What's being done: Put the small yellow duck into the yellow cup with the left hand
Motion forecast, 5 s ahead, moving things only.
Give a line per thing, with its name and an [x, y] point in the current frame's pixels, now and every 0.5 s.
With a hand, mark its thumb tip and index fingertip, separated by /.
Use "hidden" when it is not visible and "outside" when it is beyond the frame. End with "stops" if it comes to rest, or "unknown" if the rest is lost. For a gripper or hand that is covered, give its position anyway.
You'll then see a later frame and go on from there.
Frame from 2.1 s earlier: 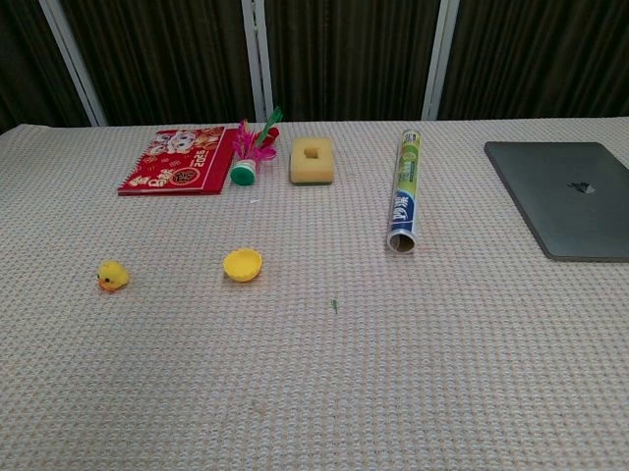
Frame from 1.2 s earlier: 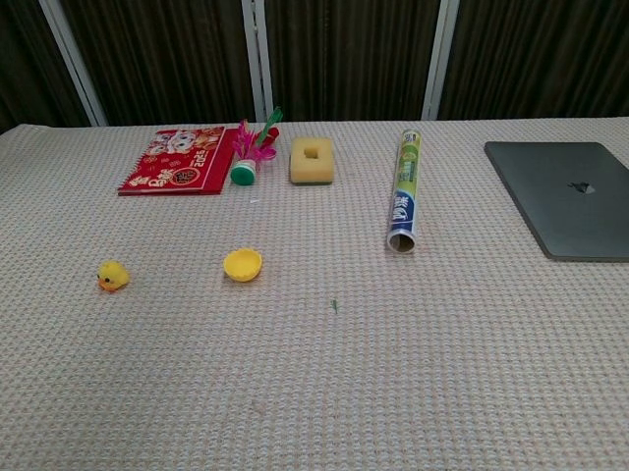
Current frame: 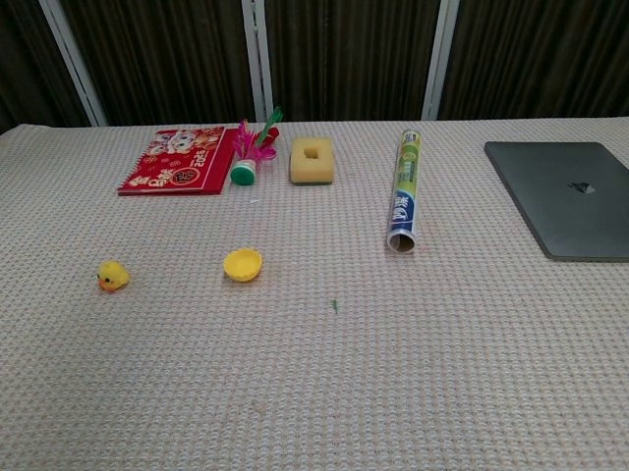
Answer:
left robot hand: outside outside [40, 270]/[62, 217] [80, 306]/[96, 261] [91, 297]/[103, 257] [96, 285]/[107, 250] [120, 285]/[127, 256] [126, 290]/[133, 262] [117, 290]/[123, 264] [113, 290]/[116, 267] [114, 290]/[114, 269]

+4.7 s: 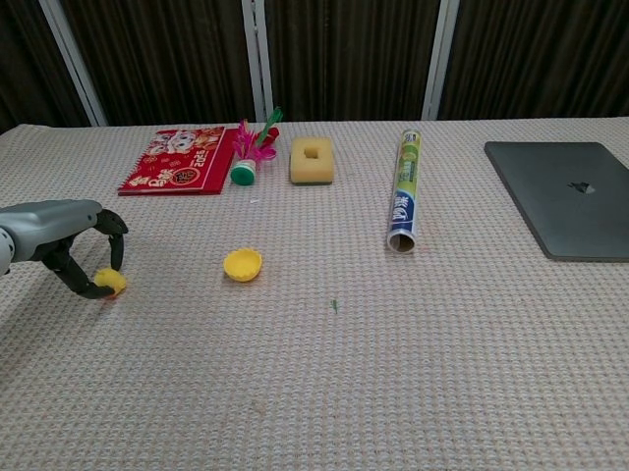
small yellow duck: [110, 283] [110, 283] [126, 253] [147, 229] [178, 232] [194, 239] [202, 248] [207, 248] [213, 244] [225, 240] [234, 239]
left robot hand: [113, 290]/[115, 269] [115, 289]/[114, 269] [131, 260]/[130, 239] [152, 236]/[151, 215] [182, 240]/[181, 218] [198, 248]/[198, 225] [206, 256]/[207, 235] [213, 256]/[211, 235] [218, 251]/[217, 230] [230, 248]/[229, 226] [240, 246]/[238, 225]

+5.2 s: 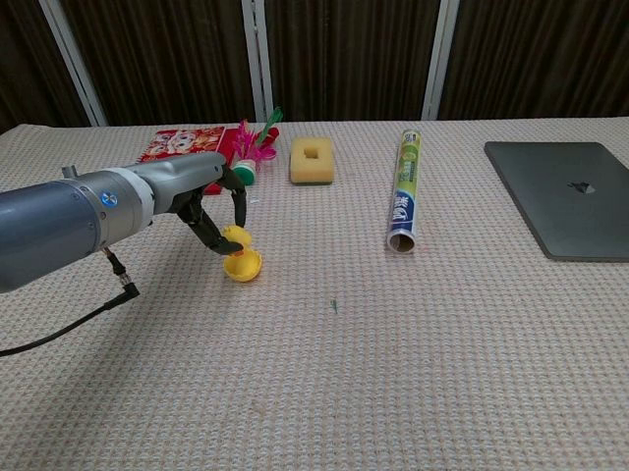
small yellow duck: [236, 239] [237, 245] [243, 250] [250, 250] [250, 255] [242, 253] [242, 254] [238, 253] [233, 251] [236, 253] [243, 257]
left robot hand: [242, 246]/[240, 226] [243, 252]/[240, 232] [249, 257]/[247, 236] [256, 257]/[254, 237] [256, 262]/[254, 241] [248, 259]/[244, 240] [248, 260]/[244, 240] [244, 258]/[241, 239] [239, 256]/[235, 238] [242, 256]/[240, 239] [246, 257]/[247, 233]

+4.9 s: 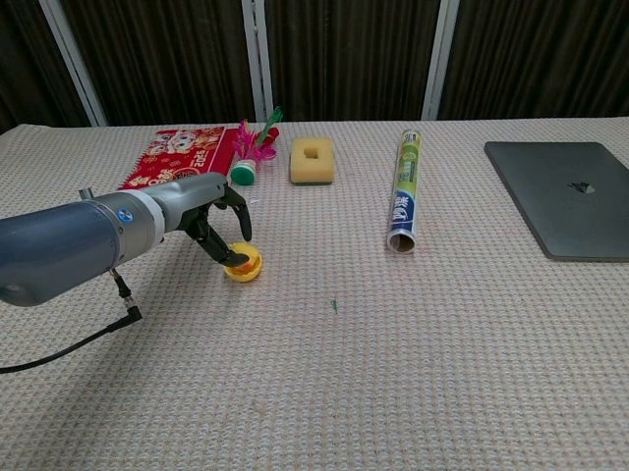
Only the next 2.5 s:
left robot hand: [248, 258]/[248, 239] [239, 252]/[244, 209] [201, 220]/[214, 152] [152, 177]/[173, 94] outside outside

